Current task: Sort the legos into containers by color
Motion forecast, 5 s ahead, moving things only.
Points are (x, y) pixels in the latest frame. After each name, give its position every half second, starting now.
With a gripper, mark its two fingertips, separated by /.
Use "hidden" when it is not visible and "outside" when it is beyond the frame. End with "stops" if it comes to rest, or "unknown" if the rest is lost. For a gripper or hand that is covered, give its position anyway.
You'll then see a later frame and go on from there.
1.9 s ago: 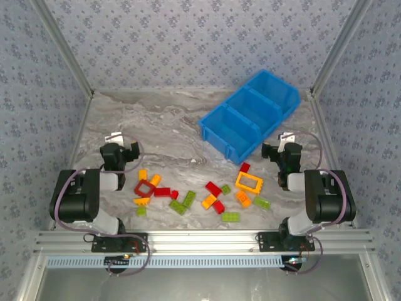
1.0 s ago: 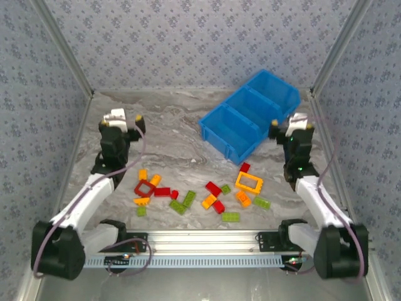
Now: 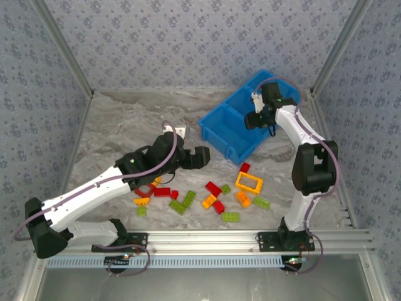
blue three-compartment bin: (249, 116) (252, 114) (234, 112) (220, 118) (214, 121) (210, 123) (206, 124) stops
robot's left gripper: (185, 152)/(206, 152) (184, 155)/(206, 155) (167, 156)/(189, 155) (158, 161)/(180, 159) (155, 163)/(178, 161) (154, 164)/(177, 162) (154, 165)/(177, 163) (143, 166)/(165, 161) (130, 188)/(141, 180) (134, 196)/(142, 189) (135, 196)/(142, 191)
robot's right gripper: (248, 125)/(260, 123) (246, 126)/(250, 125) (220, 121)/(224, 120) (200, 125)/(204, 125) (195, 128)/(199, 129) (189, 130)/(193, 131) (183, 130)/(190, 131) (180, 112)/(193, 114) (185, 150)/(197, 144) (174, 197)/(183, 185) (172, 197)/(181, 185)

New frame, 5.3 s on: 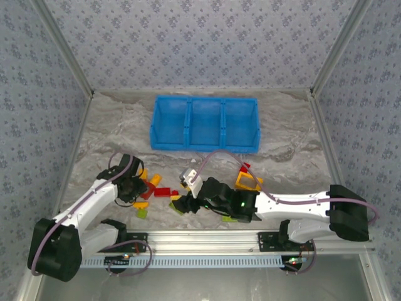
red square frame lego: (145, 189) (145, 187) (145, 186) (150, 166) (165, 125) (172, 113) (175, 117) (178, 121) (179, 122) hidden hidden
robot's left gripper: (137, 195)/(142, 191) (136, 196)/(142, 191) (137, 196)/(141, 192) (136, 180)/(139, 178) (158, 122)/(161, 122) (167, 111)/(169, 111) (169, 117)/(171, 117) (171, 120)/(175, 120) (172, 118)/(178, 118) (162, 106)/(174, 104) (194, 167)/(208, 171)
robot's right gripper: (172, 197)/(181, 186) (172, 197)/(181, 186) (172, 197)/(181, 185) (173, 192)/(183, 181) (189, 140)/(203, 132) (161, 134)/(175, 126) (166, 142)/(179, 133) (173, 144)/(187, 135) (173, 146)/(187, 138) (213, 142)/(229, 140) (259, 169)/(273, 171)

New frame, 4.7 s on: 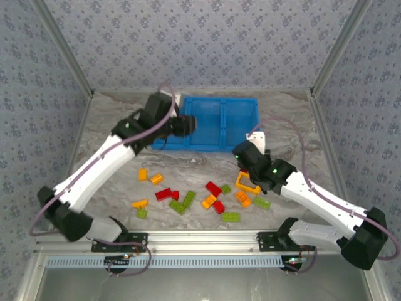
yellow rectangular frame lego: (249, 182) (249, 182) (250, 183) (252, 181) (249, 147) (241, 118) (237, 115) (237, 117) stops
robot's left gripper: (177, 121)/(191, 122) (199, 178)/(213, 183) (202, 178)/(215, 182) (211, 179)/(224, 185) (209, 166)/(225, 172) (207, 133)/(224, 135) (220, 127)/(237, 130) (224, 132)/(241, 135) (224, 132)/(241, 135) (207, 136)/(224, 138) (168, 167)/(184, 167)
robot's right gripper: (244, 153)/(259, 152) (260, 179)/(272, 182) (258, 183)/(266, 187) (260, 182)/(264, 184) (262, 150)/(267, 151) (250, 112)/(254, 112) (244, 113)/(247, 113) (243, 113)/(248, 114) (241, 112)/(248, 112) (244, 92)/(252, 93) (225, 144)/(236, 141)

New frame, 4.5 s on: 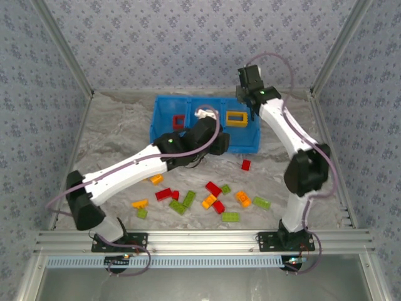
small green square lego: (142, 214) hidden hidden hidden hidden hidden hidden (206, 137) (205, 139) stops
robot's left gripper: (207, 136)/(224, 138) (168, 167)/(185, 166) (133, 206)/(149, 201) (133, 219)/(148, 211) (137, 217)/(147, 211) (142, 209)/(150, 204) (178, 157)/(187, 154) (202, 136)/(211, 135) (199, 139)/(211, 137) (200, 135)/(215, 134) (196, 196)/(209, 204)
robot's right gripper: (244, 93)/(252, 93) (226, 143)/(236, 139) (182, 204)/(190, 192) (173, 204)/(182, 192) (173, 204)/(182, 193) (174, 202)/(183, 190) (202, 154)/(217, 148) (213, 148)/(228, 144) (222, 157)/(236, 154) (245, 161)/(259, 163) (237, 195)/(253, 192)

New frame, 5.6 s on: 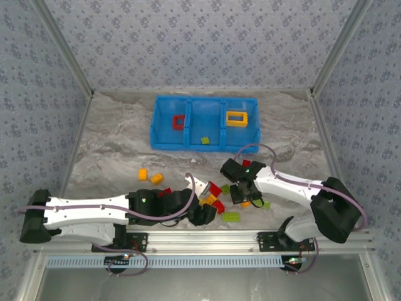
orange lego brick: (243, 199) (245, 185) (241, 128) (236, 134) stops
long red lego brick: (164, 194) (164, 194) hidden hidden (164, 194) (164, 194) (164, 194) (165, 194) (166, 184) (166, 162) (167, 139)
robot's left gripper: (202, 202)/(214, 210) (201, 195)/(214, 202) (207, 168)/(223, 171) (208, 169)/(224, 173) (182, 173)/(198, 172) (153, 198)/(168, 185) (160, 204)/(167, 186) (160, 202)/(163, 193) (164, 177)/(166, 171) (162, 121)/(168, 117) (162, 114)/(168, 113)
robot's right gripper: (238, 199)/(249, 196) (241, 184)/(248, 183) (238, 125)/(245, 126) (231, 130)/(240, 132) (236, 115)/(248, 116) (204, 183)/(215, 174) (199, 187)/(210, 177) (197, 189)/(208, 179) (198, 187)/(209, 177) (185, 162)/(199, 153) (164, 150)/(179, 141)

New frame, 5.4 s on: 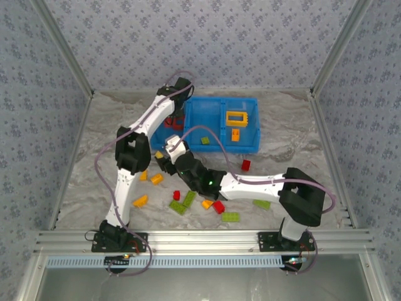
long green lego brick: (261, 203) (261, 203) (261, 203) (261, 202) (262, 202) (262, 202) (262, 199) (260, 190) (239, 166) (207, 135) (204, 131)
robot's left gripper: (162, 113)/(171, 113) (158, 105)/(173, 103) (182, 146)/(200, 151) (206, 189)/(221, 201) (212, 189)/(226, 201) (212, 188)/(226, 200) (213, 188)/(227, 200) (211, 192)/(224, 204) (176, 166)/(194, 170) (165, 161)/(182, 162) (173, 162)/(190, 164)
robot's right gripper: (160, 152)/(175, 143) (207, 151)/(224, 149) (247, 173)/(262, 180) (256, 189)/(265, 203) (258, 195)/(261, 212) (261, 194)/(262, 209) (262, 195)/(262, 207) (262, 196)/(262, 202) (245, 157)/(249, 162) (203, 127)/(209, 129) (201, 125)/(206, 127)

